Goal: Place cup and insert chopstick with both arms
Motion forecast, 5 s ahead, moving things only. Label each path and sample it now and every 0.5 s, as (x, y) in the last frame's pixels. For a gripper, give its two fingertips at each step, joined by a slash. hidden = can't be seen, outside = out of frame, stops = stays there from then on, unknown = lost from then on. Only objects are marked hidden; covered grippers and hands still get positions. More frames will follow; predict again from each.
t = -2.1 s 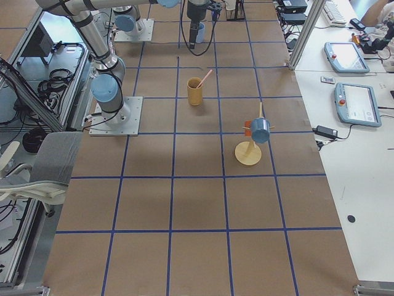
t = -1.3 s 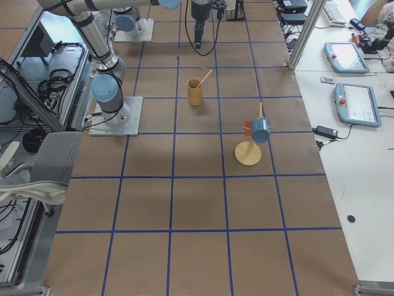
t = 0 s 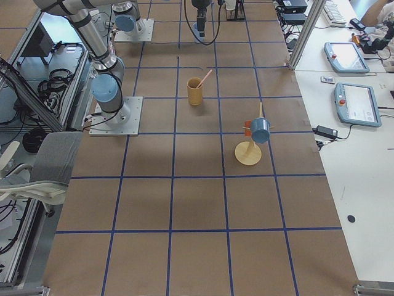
right gripper: (202, 37)/(201, 33) (202, 41)/(202, 37) (202, 44)/(202, 40) (202, 47)/(202, 44) (202, 50)/(202, 46) (206, 58)/(206, 54) (210, 67)/(210, 62) (214, 75)/(214, 70) (211, 79)/(211, 74) (209, 80)/(209, 76) (207, 79)/(208, 76)

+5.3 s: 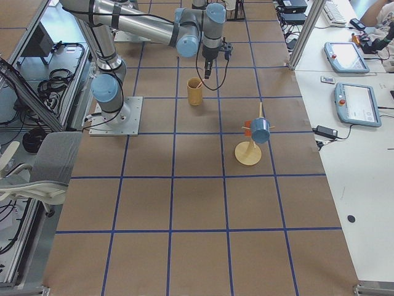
pink chopstick: (201, 83) (201, 83) (201, 83) (200, 82) (200, 78) (199, 75) (201, 69) (204, 62) (210, 58) (213, 54) (213, 47)
left gripper: (198, 30)/(198, 27) (199, 31)/(199, 28) (200, 32)/(200, 29) (200, 36)/(200, 34) (201, 44)/(201, 42) (202, 53)/(202, 50) (202, 56)/(202, 54) (203, 58)/(203, 55) (209, 53)/(209, 50) (212, 50)/(212, 46) outside
right gripper: (206, 79)/(207, 76) (207, 78)/(208, 76) (208, 77)/(208, 75) (209, 74)/(209, 72) (210, 69)/(210, 67) (210, 64)/(210, 62) (213, 57)/(213, 55) (216, 49)/(216, 47) (221, 45)/(221, 43) (223, 40)/(222, 38) (220, 34)/(220, 33)

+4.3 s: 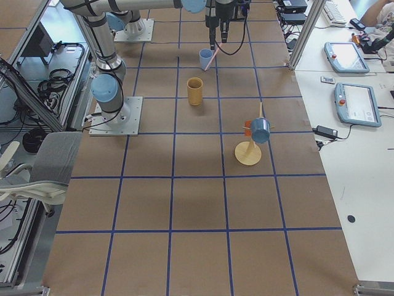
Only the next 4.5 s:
pink chopstick: (214, 56) (213, 50) (212, 44) (212, 37) (211, 40) (212, 49) stops
right gripper: (223, 43)/(223, 41) (221, 36)/(221, 35) (219, 30)/(218, 29) (216, 24)/(215, 23) (215, 26)/(213, 25) (212, 29)/(210, 27) (211, 35)/(210, 31) (210, 41)/(210, 37) (210, 47)/(210, 43) (209, 53)/(209, 49)

